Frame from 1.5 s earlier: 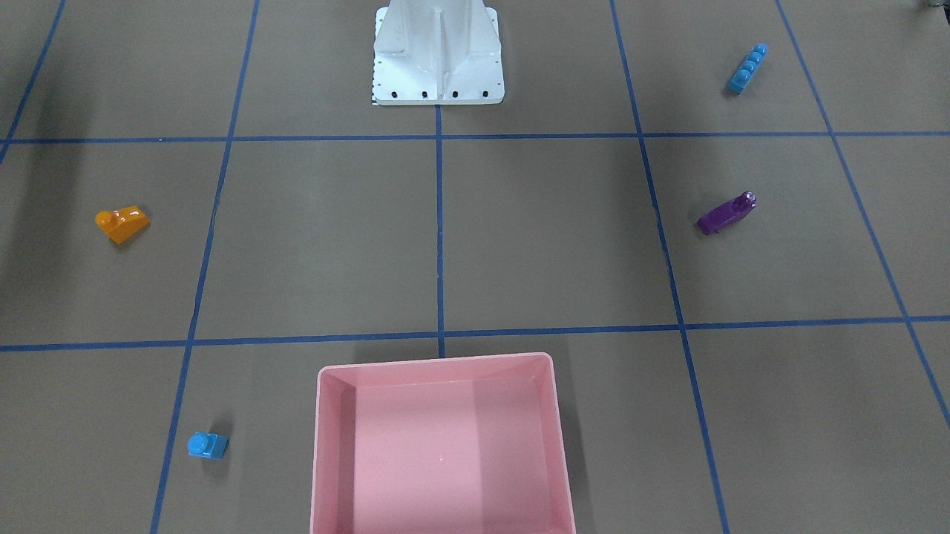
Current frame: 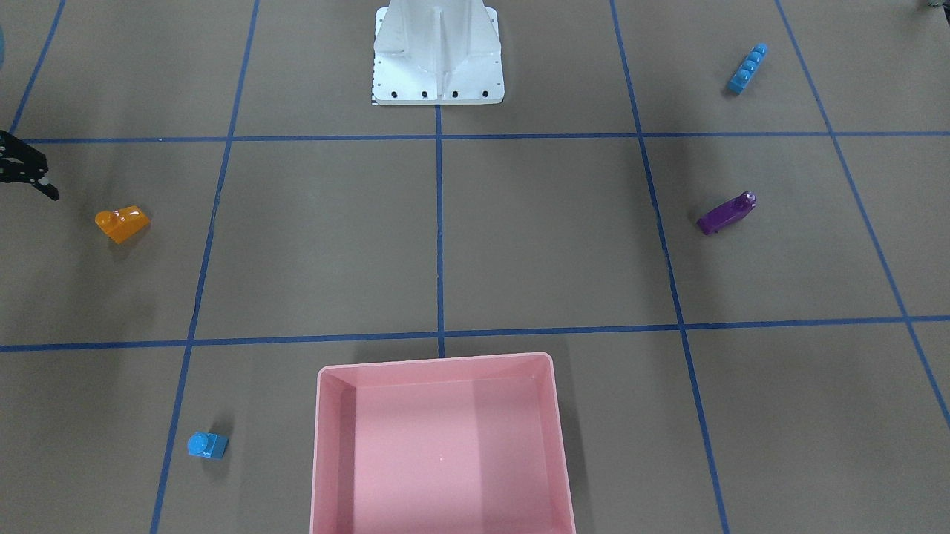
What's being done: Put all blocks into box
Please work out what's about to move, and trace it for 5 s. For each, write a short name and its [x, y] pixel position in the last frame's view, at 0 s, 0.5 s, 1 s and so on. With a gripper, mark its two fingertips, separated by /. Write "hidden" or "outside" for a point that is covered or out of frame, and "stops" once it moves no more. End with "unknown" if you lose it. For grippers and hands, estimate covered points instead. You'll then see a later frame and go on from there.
orange block: [123, 224] [123, 224] [123, 224] [117, 225] [112, 226] [112, 247] [124, 302] [250, 421] [340, 466] [408, 473] [409, 473]
robot's left gripper: outside outside outside outside outside outside outside outside outside outside outside/[907, 196]
robot's right gripper: [57, 198]/outside [104, 199]/[52, 200] [120, 214]/[75, 198] [137, 225]/[98, 205] [138, 228]/[111, 215] [114, 231]/[94, 228] [148, 294]/[124, 298] [276, 418]/[250, 423] [380, 469]/[353, 471] [406, 451]/[346, 453] [353, 425]/[277, 431]

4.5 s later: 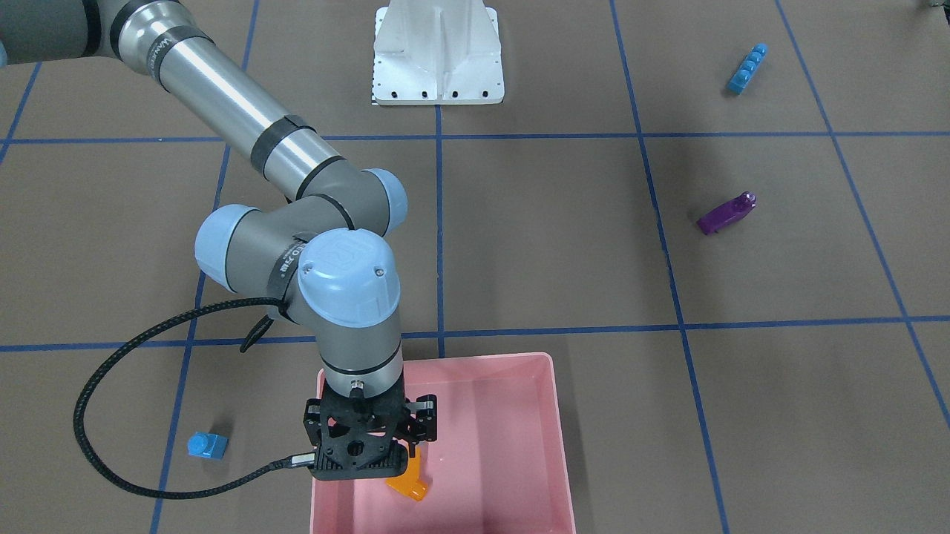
purple block: [727, 212] [727, 212] [727, 212] [727, 212] [728, 212] [728, 213] [713, 222] [685, 237] [615, 295] [544, 356] [515, 376]
robot's left gripper: outside outside/[911, 196] [850, 235]/[804, 201] [794, 232]/[752, 199] [764, 230]/[725, 200] [756, 229]/[720, 199] [738, 221]/[723, 211] [709, 225]/[692, 218] [627, 267]/[606, 264] [540, 359]/[515, 362] [517, 403]/[492, 408]
robot's right gripper: [406, 451]/[347, 454] [357, 426]/[281, 432] [211, 389]/[131, 401] [131, 363]/[49, 377] [128, 362]/[46, 376] [128, 362]/[46, 376] [127, 363]/[45, 376] [121, 370]/[39, 384] [116, 400]/[34, 414] [126, 435]/[46, 448] [167, 436]/[92, 446]

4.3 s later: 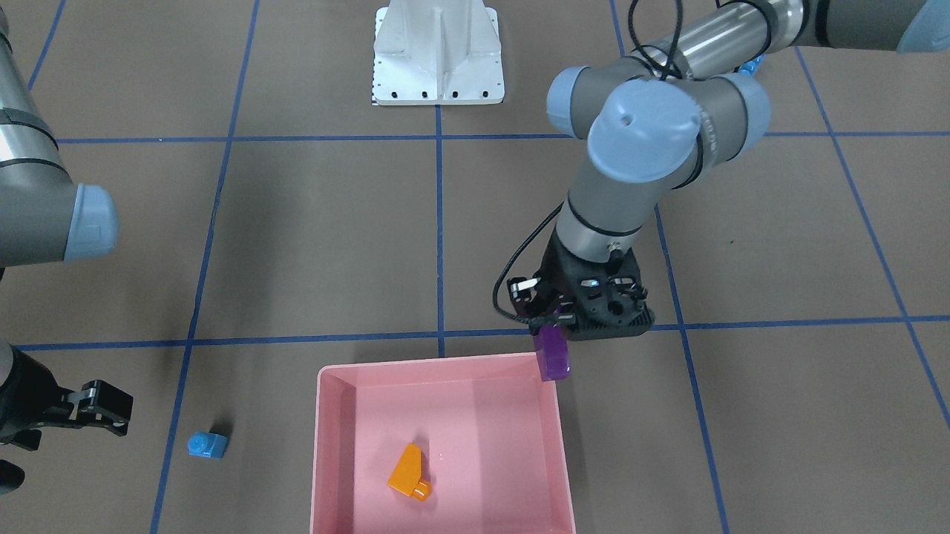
small blue block: [208, 445] [208, 445] [208, 445] [207, 447] [204, 453] [201, 459] [213, 491] [284, 477] [362, 449] stops
purple block: [552, 350] [524, 370] [495, 390] [475, 405] stops
robot's left gripper: [561, 326]/[537, 327] [524, 401]/[499, 407] [516, 394]/[461, 399] [518, 390]/[450, 394] [513, 386]/[446, 390] [509, 382]/[442, 385] [532, 375]/[467, 373] [622, 372]/[560, 358] [667, 353]/[607, 335] [681, 277]/[628, 258] [700, 173]/[655, 155]
robot's right gripper: [121, 427]/[41, 440] [153, 438]/[75, 450] [188, 437]/[117, 443] [213, 446]/[148, 443] [226, 453]/[171, 450] [221, 463]/[198, 462] [222, 508]/[194, 504] [335, 481]/[306, 477] [373, 464]/[303, 452] [301, 425]/[220, 418] [180, 383]/[98, 385]

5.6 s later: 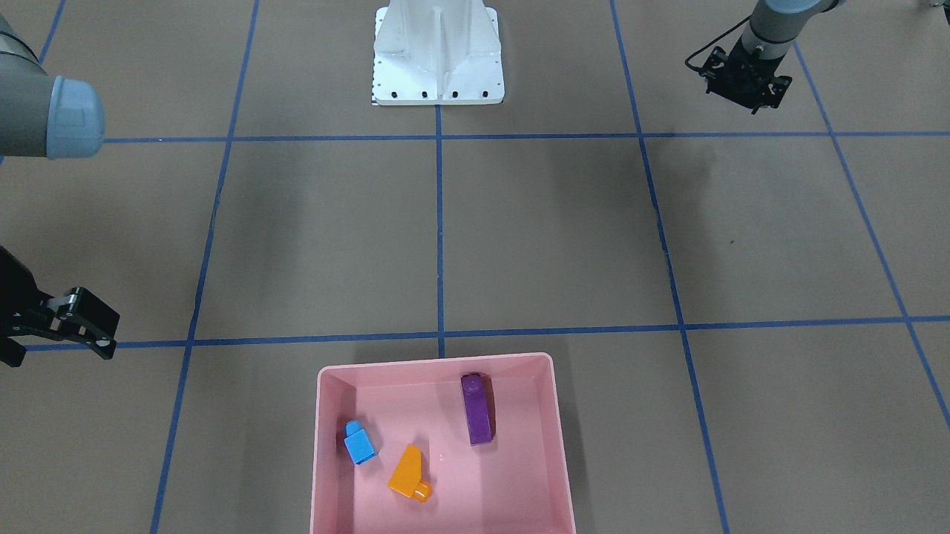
long blue block: hidden hidden hidden [734, 73] [701, 86] [667, 99] [583, 167] [504, 254] [502, 349] [529, 410] [532, 428]
robot's left gripper: [749, 115]/[708, 96] [760, 83]/[721, 64] [755, 82]/[718, 65] [746, 82]/[723, 71] [731, 78]/[717, 71] [671, 108]/[655, 103] [585, 167]/[567, 162] [511, 262]/[489, 260] [530, 377]/[505, 377] [560, 432]/[533, 434] [566, 422]/[497, 418]
robot's right gripper: [111, 353]/[27, 360] [97, 342]/[13, 351] [96, 339]/[12, 347] [97, 338]/[12, 347] [98, 338]/[14, 347] [98, 340]/[14, 349] [96, 340]/[13, 349] [94, 342]/[11, 350] [94, 343]/[12, 351] [95, 342]/[12, 351] [83, 331]/[2, 342]

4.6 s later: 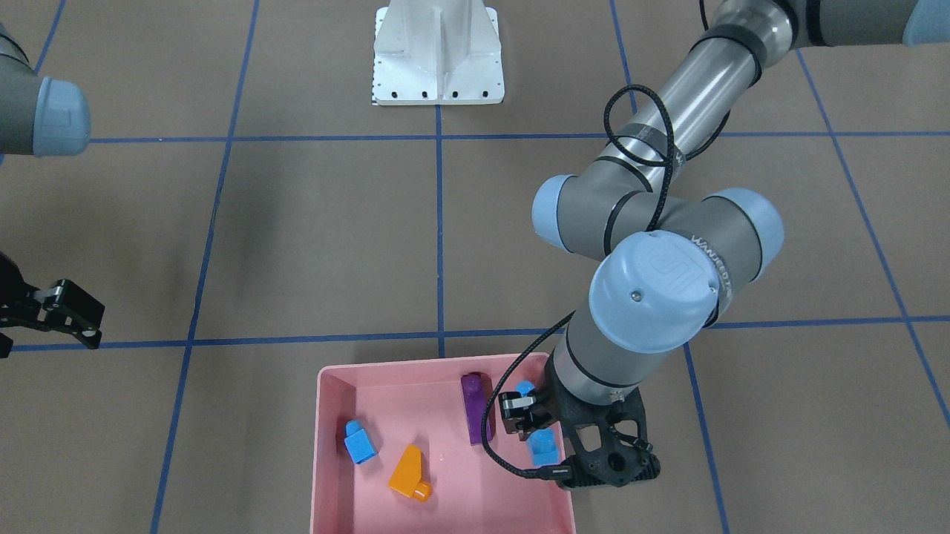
long blue block: [536, 424] [531, 429] [526, 434] stops
robot's left gripper: [558, 431]/[527, 433] [568, 421]/[498, 413] [640, 412]/[570, 390] [782, 415]/[711, 380] [858, 402]/[792, 366] [863, 381]/[799, 346] [862, 374]/[798, 339] [861, 368]/[797, 333] stops
robot's right gripper: [94, 342]/[12, 350] [75, 321]/outside [7, 234]/outside outside outside outside outside outside outside outside outside

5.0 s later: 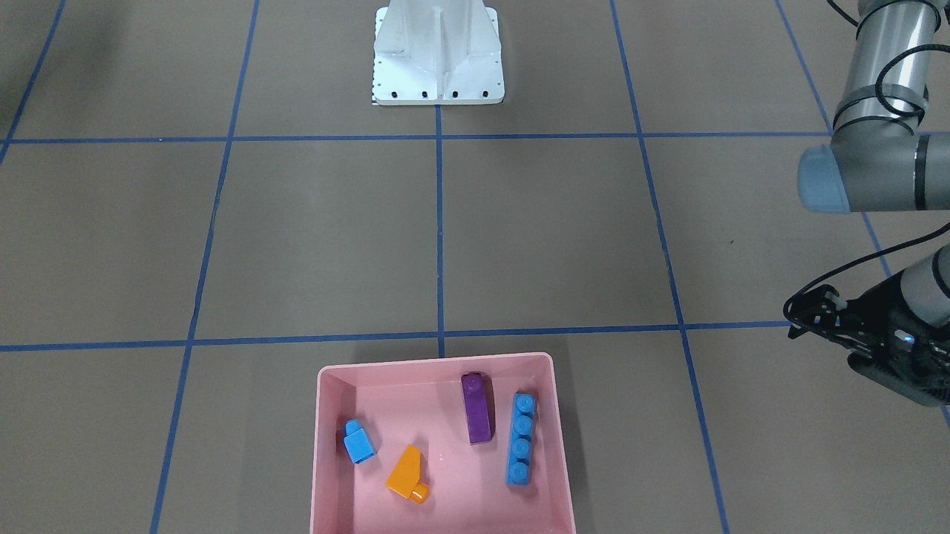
green block: hidden hidden hidden [58, 348] [231, 415] [367, 469] [441, 436] [445, 438] stops
robot's left gripper: [858, 367]/[793, 334] [892, 366]/[822, 340] outside/[949, 318] outside outside outside outside outside outside outside outside
robot's right gripper: outside outside outside [58, 364]/[28, 370] [245, 438]/[215, 438] [386, 483]/[357, 482] [432, 468]/[381, 464] [419, 482]/[342, 477] [267, 488]/[175, 490] [88, 461]/outside outside

